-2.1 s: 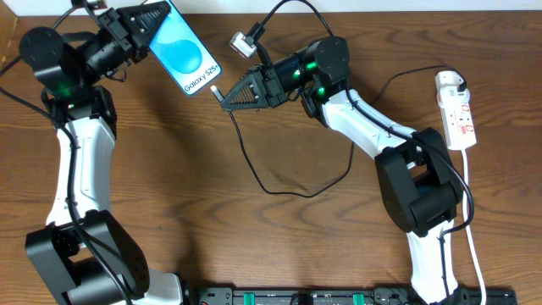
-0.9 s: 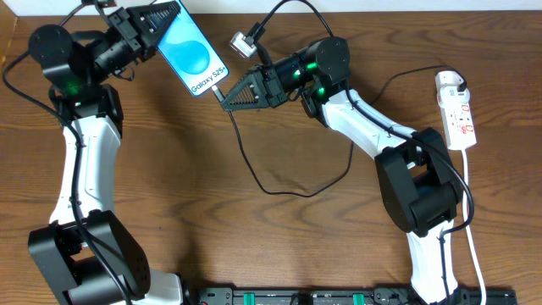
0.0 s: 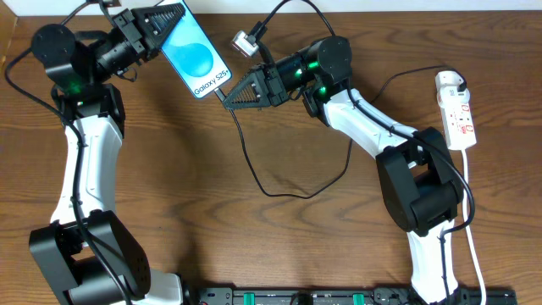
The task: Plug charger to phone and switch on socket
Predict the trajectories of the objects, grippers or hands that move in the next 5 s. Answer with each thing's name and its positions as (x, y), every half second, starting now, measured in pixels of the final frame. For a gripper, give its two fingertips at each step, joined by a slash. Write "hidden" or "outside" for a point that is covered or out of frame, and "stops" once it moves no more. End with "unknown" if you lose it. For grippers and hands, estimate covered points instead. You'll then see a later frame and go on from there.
blue-screen Galaxy phone: (195, 48) (196, 49) (199, 53) (183, 54) (174, 56) (175, 61) (220, 96) (260, 137) (274, 154) (276, 151) (278, 148)
black charger cable: (344, 172) (344, 172) (344, 172) (340, 169) (336, 167) (335, 166) (345, 182) (367, 202) (383, 205) (385, 203) (386, 202)
robot's left gripper: (184, 10)/(184, 10) (185, 11)/(185, 11) (189, 13)/(189, 13) (177, 18)/(177, 18) (158, 18)/(158, 17) (164, 25)/(164, 24) (222, 70)/(222, 69) (274, 119)/(275, 118) (278, 137)/(279, 137) (280, 132)/(281, 132) (275, 127)/(289, 122)
robot's right gripper: (225, 103)/(225, 103) (225, 103)/(225, 103) (225, 103)/(225, 102) (234, 102)/(225, 97) (232, 93)/(234, 105) (266, 107)/(289, 123) (309, 106)/(344, 119) (320, 110)/(357, 122) stops

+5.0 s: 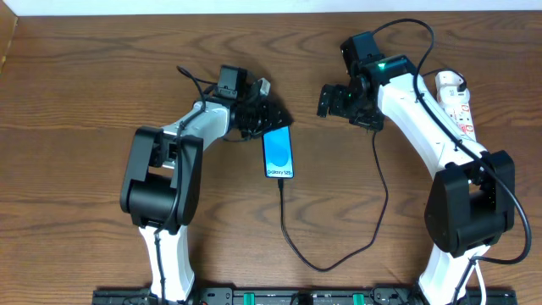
robot's left gripper: (275, 128)/(289, 122) (271, 125)/(292, 117) (252, 122)/(276, 115) (240, 119)/(265, 112) (206, 126)/(236, 121) (186, 113)/(222, 106) stops
robot's right gripper: (321, 112)/(359, 123) (322, 112)/(360, 123) (322, 112)/(360, 123) (322, 113)/(360, 123) (322, 113)/(360, 123) (322, 113)/(360, 123) (325, 115)/(364, 125) (420, 63)/(469, 83) (482, 83)/(529, 102) (446, 102)/(482, 113) (447, 89)/(483, 98)

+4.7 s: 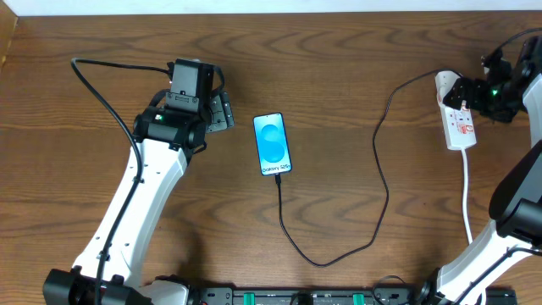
robot's left gripper: (185, 114)/(221, 107) (185, 114)/(221, 107) (185, 114)/(221, 107) (185, 114)/(221, 107) (185, 114)/(221, 107) (185, 114)/(221, 107) (185, 114)/(221, 107) (185, 114)/(221, 107) (185, 114)/(221, 107) (185, 114)/(221, 107) (174, 119)/(212, 111)
robot's right gripper: (445, 100)/(479, 110) (446, 90)/(482, 98) (434, 98)/(468, 106) (432, 98)/(464, 105) (432, 98)/(463, 106) (429, 101)/(459, 109) (428, 110)/(458, 129) (465, 116)/(502, 143) (473, 110)/(510, 139) stops

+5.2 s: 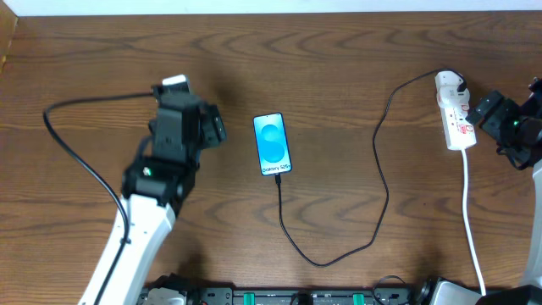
robot's left gripper: (176, 118)/(212, 110) (157, 138)/(191, 128) (121, 161)/(155, 147) (128, 178)/(160, 164) (142, 177)/(178, 169) stops
robot's right gripper: (473, 110)/(510, 139) (472, 110)/(510, 139) (472, 110)/(510, 139) (472, 110)/(510, 139) (472, 110)/(510, 139) (472, 110)/(510, 139) (472, 110)/(510, 139) (478, 105)/(514, 135) (433, 141)/(469, 159) (432, 166)/(468, 183) (437, 164)/(477, 179)

